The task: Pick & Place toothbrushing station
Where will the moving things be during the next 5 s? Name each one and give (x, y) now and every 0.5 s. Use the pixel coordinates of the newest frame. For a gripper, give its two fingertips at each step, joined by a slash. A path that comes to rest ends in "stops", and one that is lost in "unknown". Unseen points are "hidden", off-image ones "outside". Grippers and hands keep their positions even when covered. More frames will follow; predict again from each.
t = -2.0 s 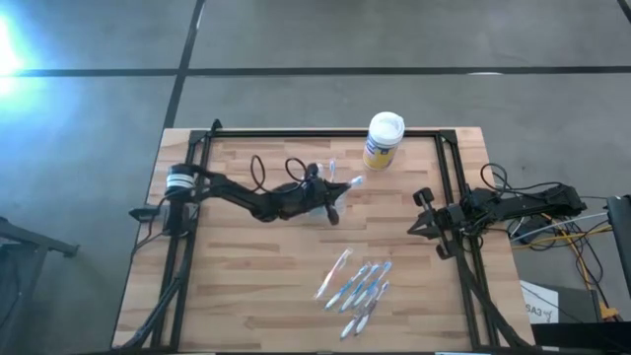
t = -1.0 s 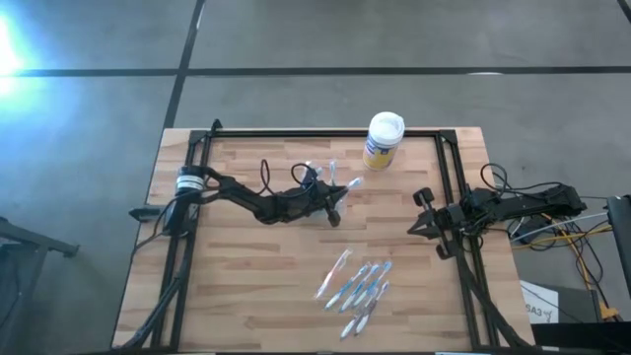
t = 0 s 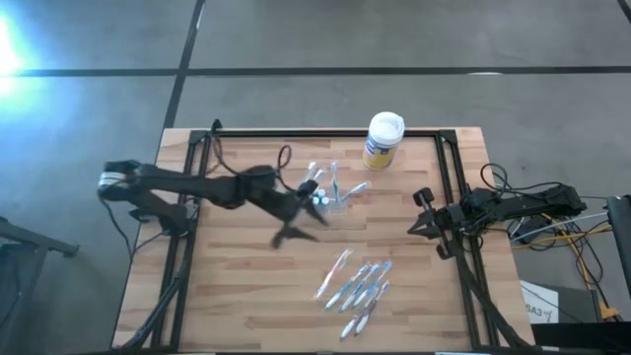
robot's left gripper: (329, 223)/(321, 238) (318, 174)/(323, 187) (321, 195)/(322, 209) (321, 195)/(322, 208) (291, 185)/(293, 197) (269, 196)/(270, 209) (263, 202)/(264, 214) (275, 194)/(276, 206) (298, 196)/(299, 206) (291, 188)/(293, 195) (289, 207)/(289, 209)

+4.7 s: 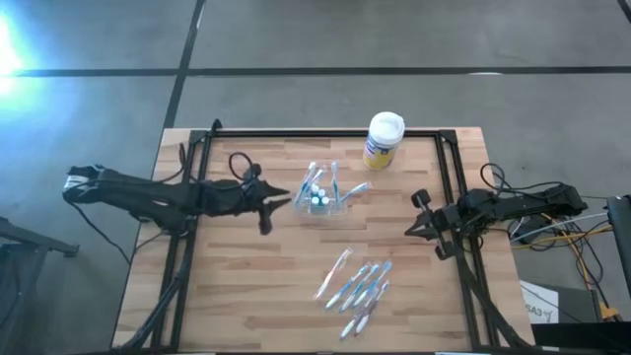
robot's left gripper: (290, 191)/(291, 198) (283, 205)/(283, 206) (277, 191)/(277, 192) (264, 247)/(263, 247) (280, 203)/(280, 204) (280, 205)/(280, 207) (280, 206)/(280, 209) (281, 207)/(281, 209) (281, 207)/(281, 209) (281, 207)/(281, 210) (280, 213)/(280, 217)

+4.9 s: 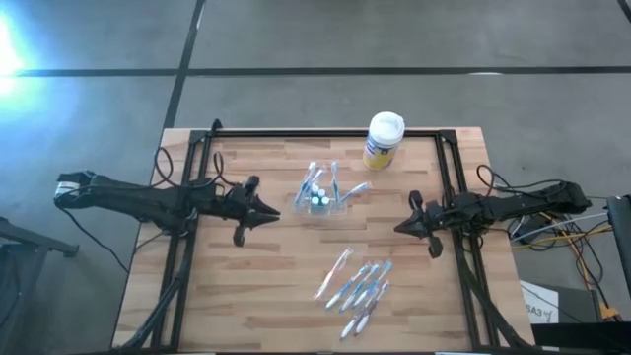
blue and white toothbrush: (372, 285) (372, 285) (372, 285) (372, 285) (372, 285) (372, 282) (370, 275) (367, 267) (351, 257) (344, 250) (342, 250)
robot's left gripper: (280, 213)/(280, 218) (280, 214)/(280, 217) (278, 220)/(278, 223) (278, 221)/(278, 224) (278, 221)/(278, 224) (278, 221)/(278, 224) (277, 223)/(277, 226) (279, 233)/(277, 237) (305, 238)/(297, 255) (336, 249)/(328, 267) (349, 240)/(342, 260)
robot's right gripper: (394, 230)/(394, 230) (394, 246)/(394, 245) (395, 254)/(395, 253) (386, 276)/(389, 266) (388, 269)/(391, 260) (390, 267)/(393, 259) (392, 263)/(392, 262) (386, 246)/(386, 246) (365, 234)/(365, 234) (358, 230)/(358, 230) (354, 232)/(354, 232)

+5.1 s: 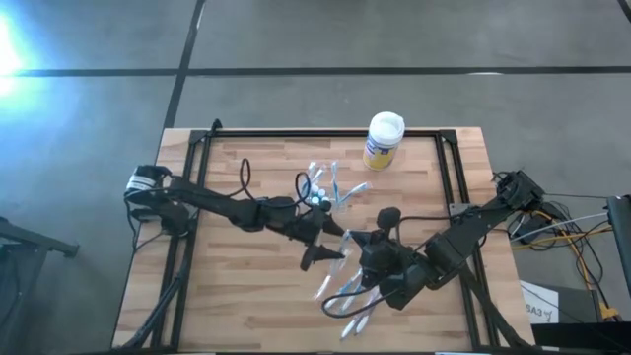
blue and white toothbrush: (342, 249) (341, 249) (339, 248) (310, 244) (262, 237) (260, 209) (273, 187) (284, 180) (265, 189) (248, 201) (239, 201)
robot's left gripper: (350, 236)/(345, 255) (349, 237)/(345, 255) (346, 247)/(346, 249) (328, 243)/(327, 245) (271, 237)/(270, 239) (267, 204)/(266, 206) (279, 184)/(279, 186) (289, 177)/(289, 178) (270, 184)/(270, 186) (255, 200)/(255, 202) (249, 204)/(248, 206)
robot's right gripper: (352, 232)/(352, 232) (351, 233)/(351, 233) (350, 235)/(350, 235) (354, 247)/(355, 244) (355, 276)/(355, 268) (351, 281)/(350, 277) (361, 273)/(361, 272) (366, 267)/(366, 267) stops

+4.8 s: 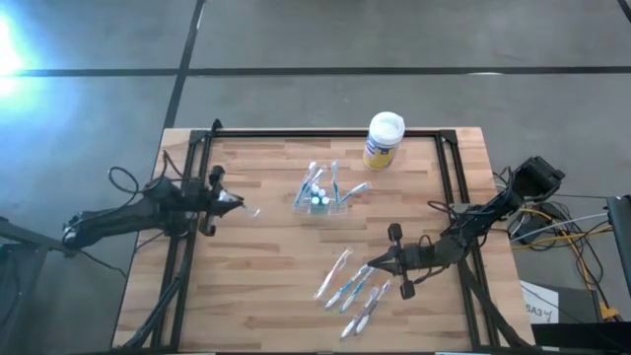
blue and white toothbrush: (240, 204) (237, 197) (235, 190) (277, 185) (294, 184) (302, 187) (305, 191) (305, 192) (307, 193) stops
robot's left gripper: (249, 202)/(249, 204) (249, 204)/(249, 206) (247, 188)/(247, 190) (282, 176)/(282, 177) (301, 178)/(302, 179) (306, 182)/(307, 184) (309, 187)/(310, 188) (309, 187)/(310, 189) (309, 185)/(312, 193) (305, 182)/(304, 195) (301, 199)/(299, 211)
robot's right gripper: (367, 264)/(367, 264) (368, 264)/(368, 264) (366, 261)/(366, 261) (363, 253)/(363, 253) stops

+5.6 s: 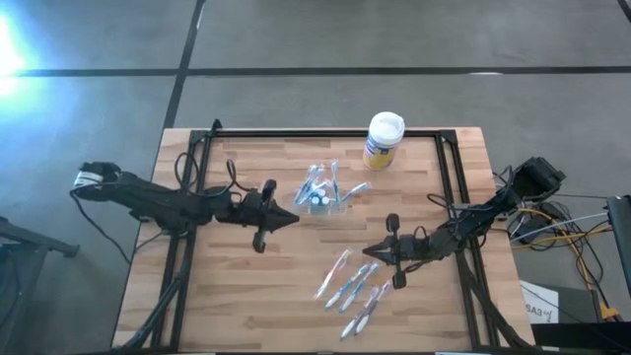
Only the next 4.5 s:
pink and white toothbrush: (333, 273) (333, 273) (333, 273) (333, 273) (333, 273) (334, 273) (335, 273) (320, 264) (276, 233) (260, 232)
robot's left gripper: (300, 218)/(299, 219) (304, 234)/(303, 235) (324, 260)/(324, 260) (336, 266)/(336, 270) (336, 261)/(337, 273) (335, 258)/(337, 269) (333, 262)/(333, 264) (320, 253)/(320, 255) (278, 230)/(278, 231) (263, 228)/(262, 229)

